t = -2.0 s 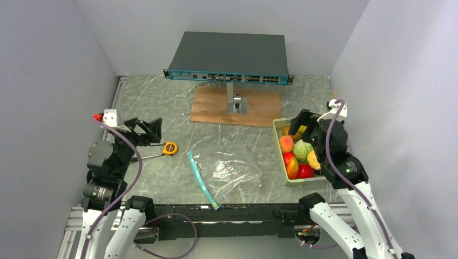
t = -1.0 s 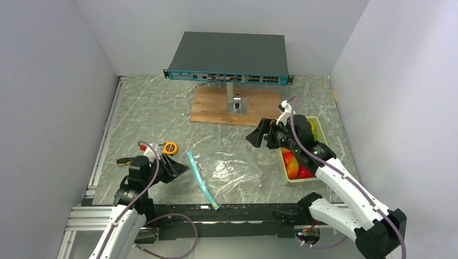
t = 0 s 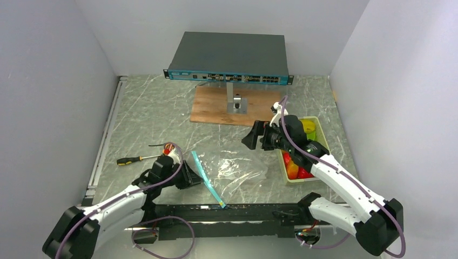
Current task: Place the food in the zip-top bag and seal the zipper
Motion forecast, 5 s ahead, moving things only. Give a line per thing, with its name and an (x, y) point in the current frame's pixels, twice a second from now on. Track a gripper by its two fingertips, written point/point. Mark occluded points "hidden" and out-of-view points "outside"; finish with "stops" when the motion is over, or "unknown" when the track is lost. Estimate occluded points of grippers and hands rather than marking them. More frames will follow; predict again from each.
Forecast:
clear zip-top bag with blue zipper: (230, 173) (231, 173) (222, 158) (169, 148) (176, 154) (184, 157) (185, 159) (182, 159) (180, 159) (184, 156) (195, 149)
robot's left gripper: (199, 181)/(202, 180) (206, 177)/(206, 177) (195, 160)/(195, 160) (165, 147)/(165, 147) (197, 156)/(197, 156) (201, 156)/(201, 156) (194, 156)/(194, 156) (187, 156)/(193, 155) (186, 151)/(191, 151) (188, 151)/(188, 151) (195, 141)/(195, 141)
robot's right gripper: (243, 140)/(260, 140) (237, 143)/(255, 141) (233, 146)/(253, 141) (231, 146)/(251, 140) (217, 152)/(234, 147) (206, 155)/(217, 153) (202, 157)/(202, 157) (195, 157)/(195, 157) (196, 156)/(196, 156) (202, 155)/(203, 155) (223, 151)/(223, 151)

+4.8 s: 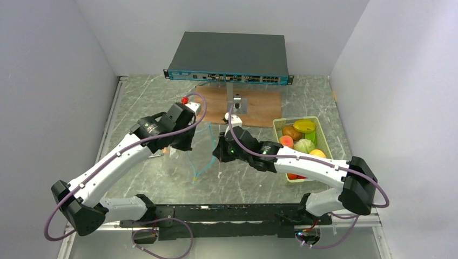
clear zip-top bag with blue zipper: (190, 152) (205, 145) (188, 147) stops
yellow starfruit: (304, 127) (304, 127) (304, 127) (304, 127) (303, 127) (303, 127) (303, 127) (298, 126) (294, 125) (287, 125) (231, 140)
robot's left gripper: (190, 146)/(190, 146) (201, 144)/(201, 144) (198, 140)/(198, 140) stops
robot's right gripper: (214, 153)/(214, 153) (233, 146)/(234, 146) (226, 145)/(236, 143) (266, 124)/(283, 130) (301, 118)/(315, 133) (306, 119)/(316, 134) (303, 119)/(310, 133) (306, 121)/(309, 130) (307, 124)/(310, 132) (288, 118)/(294, 124) (229, 134)/(237, 133)

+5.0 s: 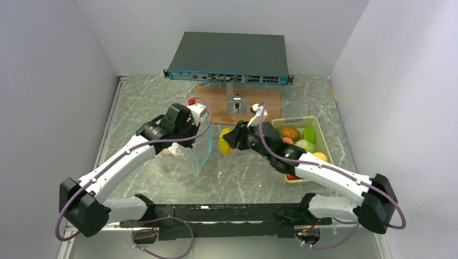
clear zip-top bag with blue zipper: (185, 149) (187, 149) (198, 149) (197, 149) stops
yellow starfruit: (226, 141) (206, 144) (209, 145) (192, 151) (184, 153) stops
round yellow lemon: (318, 161) (318, 161) (318, 161) (318, 161) hidden (316, 161) (316, 161) (317, 160) (315, 154) (272, 144) (227, 143)
robot's left gripper: (194, 140)/(194, 140) (198, 140)/(198, 140) (206, 143)/(206, 143) (203, 141)/(203, 141) (199, 140)/(199, 140) stops
robot's right gripper: (224, 135)/(232, 135) (203, 138)/(211, 136) (208, 135)/(216, 134) (206, 138)/(222, 135) (235, 129)/(253, 127) (287, 134)/(306, 146) (321, 145)/(336, 163) (311, 153)/(325, 170) (310, 149)/(322, 162) (285, 127)/(297, 136) (213, 155)/(223, 149)

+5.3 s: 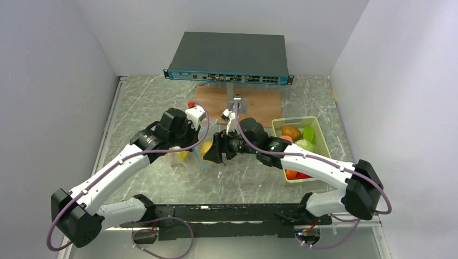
round yellow lemon: (209, 150) (201, 151) (194, 152) (188, 153) stops
pale green cabbage: (304, 150) (304, 150) (304, 150) (304, 150) (304, 150) hidden (303, 152) (302, 151) (302, 149) (301, 146) (294, 143)
robot's right gripper: (204, 157)/(215, 150) (200, 146)/(212, 143) (198, 141)/(212, 140) (199, 142)/(216, 139) (219, 133)/(238, 128) (267, 126)/(289, 131) (298, 134)/(315, 148) (299, 144)/(314, 159) (295, 140)/(311, 154) (300, 143)/(306, 148) (298, 138)/(305, 144)

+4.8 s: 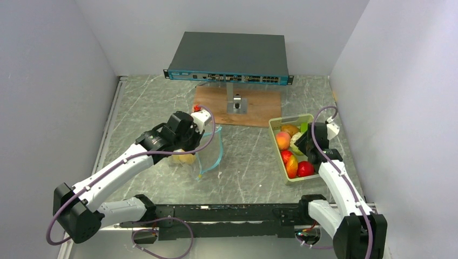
pale green cabbage: (301, 144) (270, 144) (235, 146) (209, 153) (208, 151) (209, 148) (208, 143) (206, 141) (205, 145) (204, 151) (201, 156)
robot's right gripper: (299, 141)/(306, 147) (291, 127)/(299, 132) (244, 130)/(252, 129) (211, 156)/(216, 151) (208, 158)/(213, 153) (210, 151)/(217, 147) (203, 148)/(210, 145) (199, 145)/(207, 143) (194, 145)/(212, 139) (198, 145)/(216, 139) (214, 143)/(232, 137)

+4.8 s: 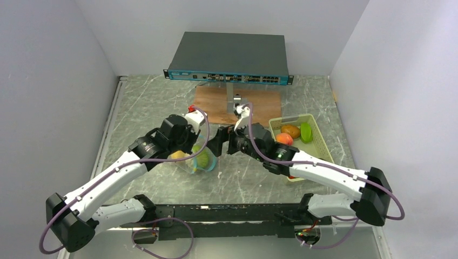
clear zip-top bag with blue zipper: (192, 155) (192, 155) (192, 155) (191, 155) (191, 155) (191, 155) (194, 149) (197, 151) (199, 158) (204, 161) (205, 163)
yellow starfruit: (177, 153) (177, 153) (176, 153) (176, 153) (176, 153) (176, 153) (201, 145) (211, 148) (207, 160) (212, 165) (213, 165)
round yellow lemon: (179, 156) (177, 156) (176, 155) (176, 155) (177, 155) (176, 155) hidden hidden (211, 167) (216, 169) (218, 172)
pale green cabbage: (202, 157) (200, 155) (200, 155) (199, 155) (199, 155) (197, 156) (198, 155) (199, 160) (200, 168) (201, 173) (201, 176)
robot's left gripper: (195, 140)/(195, 140) (194, 140)/(194, 140) (194, 140)/(194, 140) (194, 140)/(194, 140) (193, 139)/(193, 139) (193, 139)/(193, 139) (188, 137)/(188, 137) (181, 143)/(181, 143) (182, 152)/(182, 152) (172, 152)/(183, 150) (170, 155)/(185, 154)
robot's right gripper: (206, 143)/(224, 136) (235, 134)/(256, 132) (270, 132)/(287, 138) (222, 168)/(232, 165) (211, 166)/(220, 165) (206, 164)/(209, 163) (201, 152)/(201, 152) (215, 150)/(215, 150) (208, 154)/(208, 154) (203, 155)/(203, 155) (202, 155)/(202, 155)

